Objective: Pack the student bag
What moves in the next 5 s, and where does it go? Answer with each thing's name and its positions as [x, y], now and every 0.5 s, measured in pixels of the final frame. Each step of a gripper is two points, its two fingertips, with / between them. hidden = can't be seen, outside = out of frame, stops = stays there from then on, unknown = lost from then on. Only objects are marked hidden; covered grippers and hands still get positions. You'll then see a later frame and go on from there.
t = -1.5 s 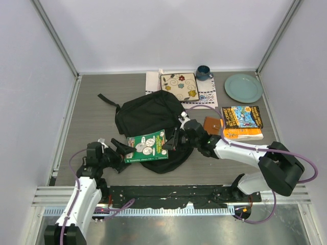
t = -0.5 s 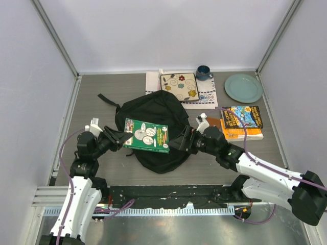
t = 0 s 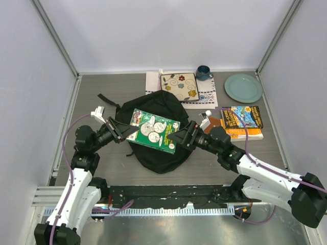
green book with coin pictures: [154, 131] [168, 132] [182, 133] [215, 133] [230, 133] [229, 134] [228, 135] [227, 135] stops
robot's left gripper: [137, 128]/[138, 127] [142, 129]/[142, 128] [135, 134]/[144, 128] [163, 144]/[179, 149] [175, 145]/[185, 149] [181, 148]/[188, 151] [184, 150]/[187, 151] [182, 149]/[188, 152] [181, 146]/[186, 149] [179, 147]/[188, 150] [183, 149]/[184, 149]
robot's right gripper: [168, 136]/[174, 141] [170, 134]/[171, 135] [191, 133]/[193, 135] [230, 131]/[233, 134] [234, 136]/[238, 138] [233, 137]/[236, 139] [232, 137]/[236, 140] [232, 138]/[235, 140] stops

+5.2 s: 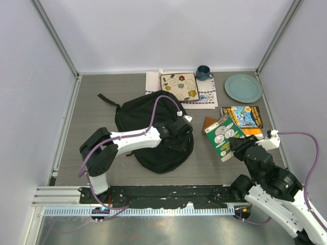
green book with coin pictures: [225, 137] [225, 137] [225, 137] [224, 137] [221, 139] [217, 141] [211, 143] [198, 144] [182, 140] hidden hidden
black backpack: [155, 131] [155, 131] [155, 131] [155, 131] [158, 131] [161, 131] stops
robot's left gripper: [183, 148]/[183, 148] [179, 140]/[187, 143] [179, 139]/[189, 141] [180, 138]/[188, 140] [179, 140]/[185, 141] [181, 139]/[181, 139] [176, 112]/[176, 112] [178, 115]/[178, 115] stops
robot's right gripper: [230, 139]/[233, 141] [230, 139]/[233, 141] [230, 139]/[233, 141] [230, 139]/[233, 141] [230, 139]/[233, 141] [228, 140]/[232, 142] [219, 143]/[222, 145] [207, 145]/[209, 146] [188, 139]/[191, 140] [170, 133]/[172, 134] [160, 121]/[163, 123]

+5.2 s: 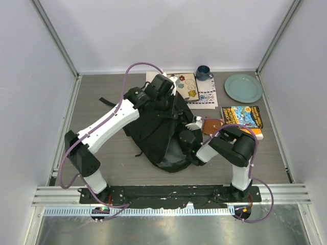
black backpack: [162, 131] [162, 132] [162, 133] [161, 133] [161, 133] [162, 133] [163, 133] [163, 133] [157, 134] [151, 135] [150, 136]
robot's left gripper: [177, 117]/[177, 117] [173, 115]/[173, 115] [174, 116]/[174, 116] [174, 118]/[174, 118] [173, 126]/[173, 126] [169, 125]/[176, 126] [147, 127]/[164, 128] [127, 153]/[143, 148] [139, 151]/[153, 146] [128, 136]/[144, 131] [117, 148]/[134, 143]
robot's right gripper: [165, 118]/[172, 124] [169, 125]/[176, 130] [171, 134]/[172, 135] [168, 147]/[168, 147] [171, 130]/[172, 131] [178, 125]/[183, 129] [198, 127]/[211, 135] [187, 133]/[202, 138] [178, 139]/[190, 143] [158, 149]/[170, 153] [182, 135]/[197, 140]

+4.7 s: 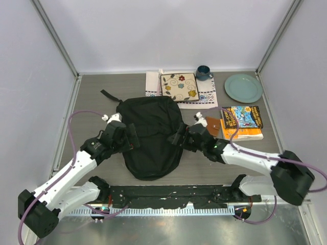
black and blue Treehouse book: [242, 117] [242, 117] [242, 117] [242, 117] [242, 117] [233, 117] [229, 118] [232, 120] [233, 120] [226, 121] [219, 121]
brown leather wallet: [212, 126] [212, 126] [212, 126] [212, 126] [212, 126] [210, 127] [207, 128] [206, 129] stops
robot's left gripper: [124, 147]/[140, 141] [115, 139]/[133, 134] [150, 114]/[166, 111] [183, 104]/[197, 102] [199, 104]/[212, 102] [206, 108]/[219, 106] [207, 115]/[219, 112] [215, 120]/[218, 119] [215, 122]/[220, 121] [219, 122]/[220, 122] [220, 119]/[221, 119]
robot's right gripper: [169, 139]/[182, 144] [209, 124]/[222, 135] [246, 110]/[257, 125] [257, 103]/[269, 115] [250, 108]/[262, 118] [245, 113]/[252, 120] [242, 117]/[248, 123] [246, 118]/[251, 124] [248, 116]/[252, 121] [247, 123]/[250, 127] [242, 118]/[250, 129]

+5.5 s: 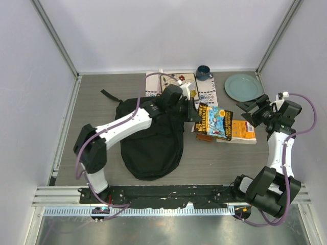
black and blue Treehouse book: [214, 122] [176, 109] [173, 129] [173, 130] [173, 133] [174, 137] [175, 142] [176, 147] [177, 150] [177, 151] [193, 140]
robot's left gripper: [199, 119]/[201, 119] [161, 111]/[162, 111] [158, 129]/[159, 129] [159, 131]/[159, 131] [159, 130]/[160, 130] [163, 128]/[163, 129] [150, 129]/[162, 129] [143, 139]/[156, 137] [148, 153]/[161, 150] [152, 155]/[166, 153] [144, 146]/[159, 146]
robot's right gripper: [238, 104]/[242, 114] [209, 108]/[215, 113] [188, 127]/[192, 130] [187, 131]/[192, 134] [187, 128]/[191, 132] [189, 126]/[189, 127] [192, 129]/[193, 130] [183, 142]/[185, 143] [182, 146]/[188, 151] [187, 148]/[188, 150] [208, 131]/[210, 133]

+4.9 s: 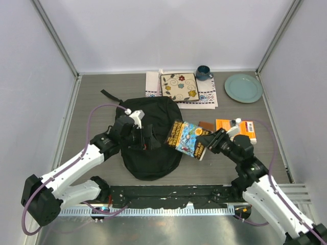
black and blue Treehouse book: [189, 140] [207, 139] [217, 138] [217, 138] [217, 139] [215, 140] [208, 148] [213, 152] [220, 150] stops
robot's left gripper: [145, 144]/[160, 144] [155, 152]/[171, 157] [162, 158]/[174, 163] [167, 161]/[175, 165] [171, 163]/[171, 163] [170, 159]/[170, 159] [168, 137]/[168, 137] [165, 129]/[174, 133] [163, 155]/[176, 163] [168, 163]/[178, 172] [168, 166]/[174, 171]
robot's right gripper: [197, 137]/[199, 139] [223, 135]/[225, 137] [224, 137]/[226, 139] [223, 138]/[225, 140] [222, 138]/[225, 140] [222, 139]/[224, 141] [217, 144]/[219, 146] [218, 154]/[220, 156] [230, 148]/[232, 150] [228, 148]/[230, 150] [227, 148]/[229, 150]

